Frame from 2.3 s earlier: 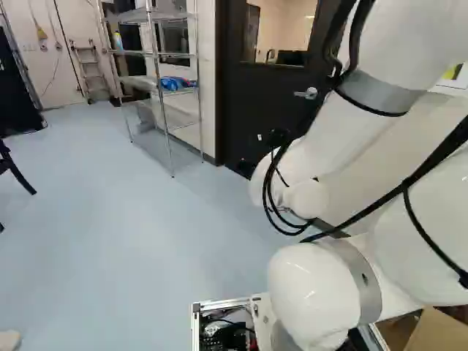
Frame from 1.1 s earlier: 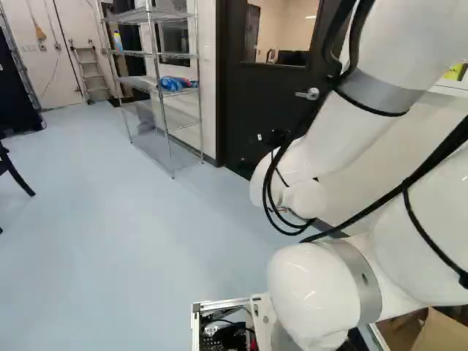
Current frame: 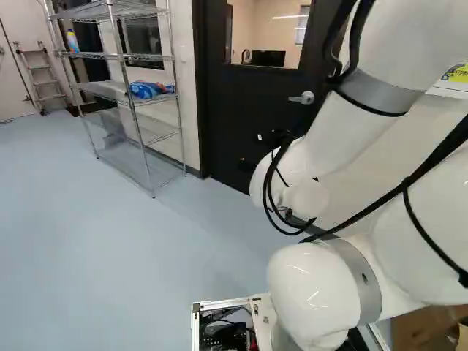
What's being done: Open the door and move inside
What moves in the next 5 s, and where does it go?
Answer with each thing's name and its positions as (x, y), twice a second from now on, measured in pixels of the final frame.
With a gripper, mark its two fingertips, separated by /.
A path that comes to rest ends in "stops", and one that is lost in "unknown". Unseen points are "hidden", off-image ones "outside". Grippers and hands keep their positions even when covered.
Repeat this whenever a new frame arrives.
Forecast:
black door with window: (263, 96) (249, 99) (236, 101) (219, 104) (200, 107) (175, 112) (155, 117) (136, 121) (144, 123) stops

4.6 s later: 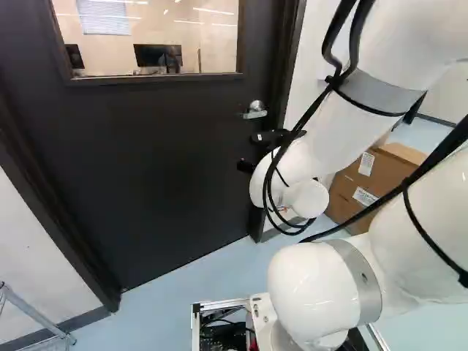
robot's right gripper: (242, 159)/(274, 158) (242, 155)/(273, 154) (242, 145)/(273, 144) (241, 134)/(273, 133) (240, 124)/(272, 123) (236, 114)/(268, 112) (230, 106)/(262, 101) (228, 101)/(259, 95) (228, 101)/(258, 94) (226, 108)/(256, 101) (222, 116)/(250, 109)

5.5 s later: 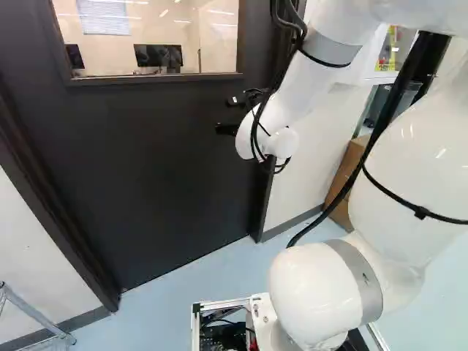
black door with window: (146, 123) (145, 122) (145, 122) (144, 121) (143, 121) (142, 121) (142, 120) (140, 120) (138, 118) (135, 117) (132, 116)
robot's right gripper: (218, 124)/(246, 117) (218, 132)/(245, 125) (218, 139)/(244, 133) (218, 146)/(243, 139) (219, 144)/(244, 138) (220, 142)/(245, 136) (219, 139)/(243, 133) (216, 137)/(239, 130) (213, 135)/(235, 127) (210, 133)/(230, 125) (207, 132)/(225, 122)

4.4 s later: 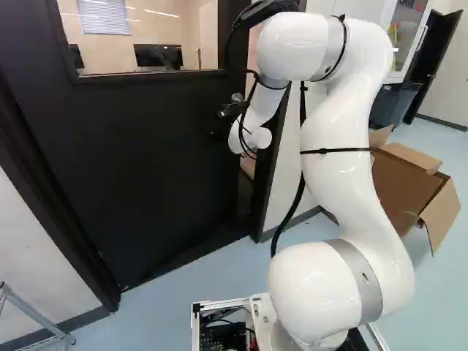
robot's right gripper: (211, 134)/(231, 125) (207, 132)/(226, 123) (204, 131)/(221, 120) (202, 129)/(219, 118) (202, 129)/(219, 118) (202, 130)/(219, 119) (202, 132)/(221, 122) (204, 133)/(225, 124) (208, 135)/(230, 128) (213, 137)/(236, 132) (218, 140)/(243, 136)

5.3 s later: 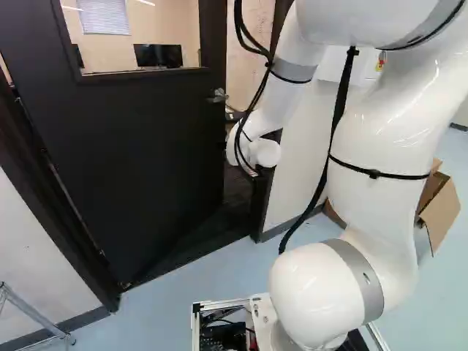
black door with window: (127, 115) (127, 115) (127, 115) (127, 115) (125, 116) (123, 117) (123, 119) (125, 122) (131, 126) (135, 129) (139, 133)
robot's right gripper: (221, 142)/(247, 139) (223, 146)/(250, 144) (224, 152)/(253, 149) (225, 158)/(256, 154) stops

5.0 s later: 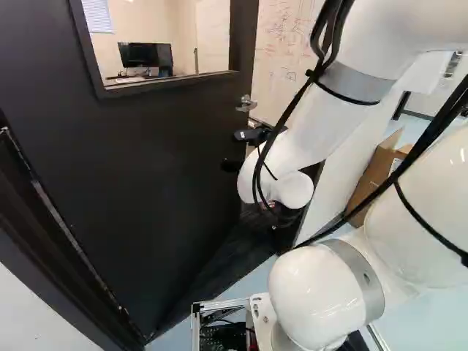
black door with window: (139, 133) (142, 135) (142, 135) (142, 135) (141, 134) (136, 132) (132, 130) (126, 128) (121, 126) (116, 124) (113, 124)
robot's right gripper: (226, 159)/(256, 155) (226, 159)/(256, 155) (224, 157)/(254, 153) (218, 151)/(247, 148) (214, 147)/(242, 146) (208, 145)/(236, 145) (199, 143)/(226, 144) (188, 143)/(215, 142) (178, 142)/(205, 141) (170, 141)/(198, 140) (162, 140)/(191, 140)

